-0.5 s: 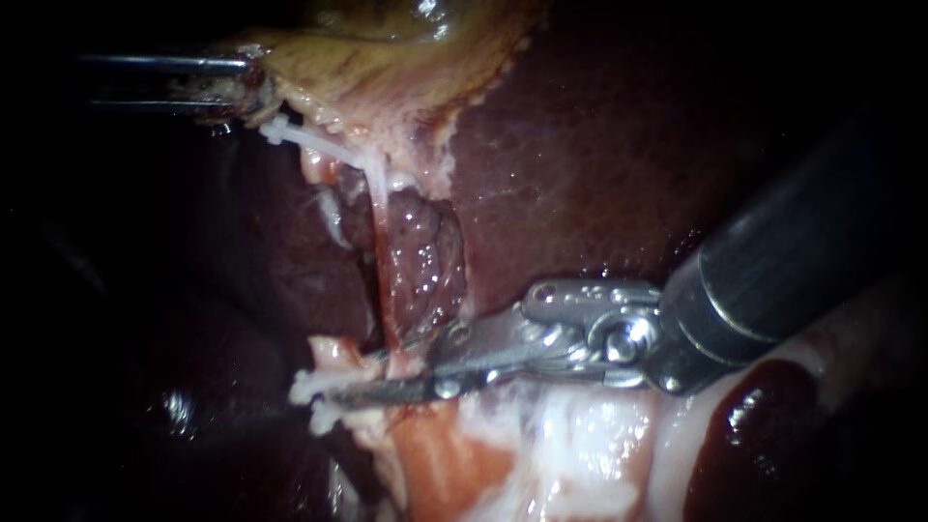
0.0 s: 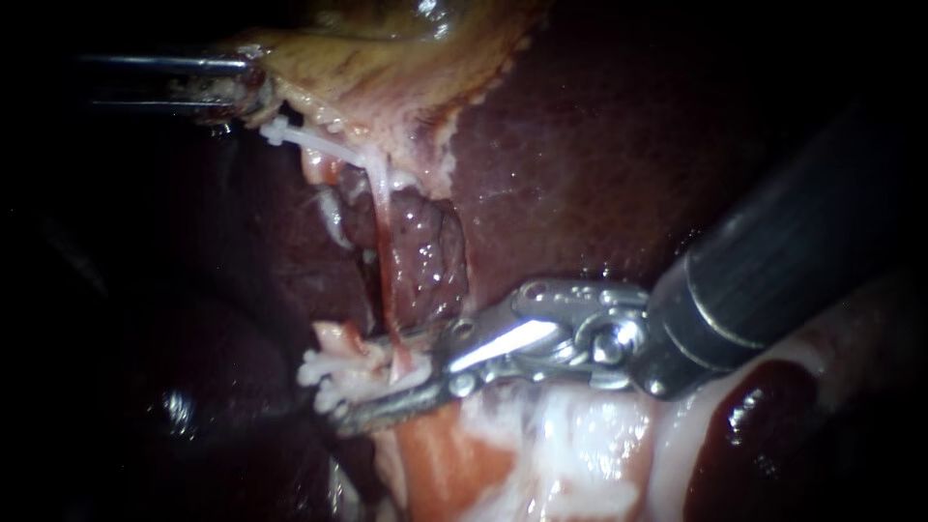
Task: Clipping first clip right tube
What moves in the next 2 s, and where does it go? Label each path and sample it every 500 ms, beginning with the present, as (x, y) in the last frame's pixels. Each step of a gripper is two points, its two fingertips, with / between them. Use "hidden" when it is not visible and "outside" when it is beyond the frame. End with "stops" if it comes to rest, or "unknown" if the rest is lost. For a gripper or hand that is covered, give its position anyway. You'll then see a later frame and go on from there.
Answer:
white surgical clip: (384, 377) (387, 355) (391, 355) (397, 386) (402, 410)
right gripper: (332, 426)/(336, 355) (330, 405)/(341, 330) (332, 406)/(343, 329) (339, 440)/(343, 364) (345, 467)/(342, 391)

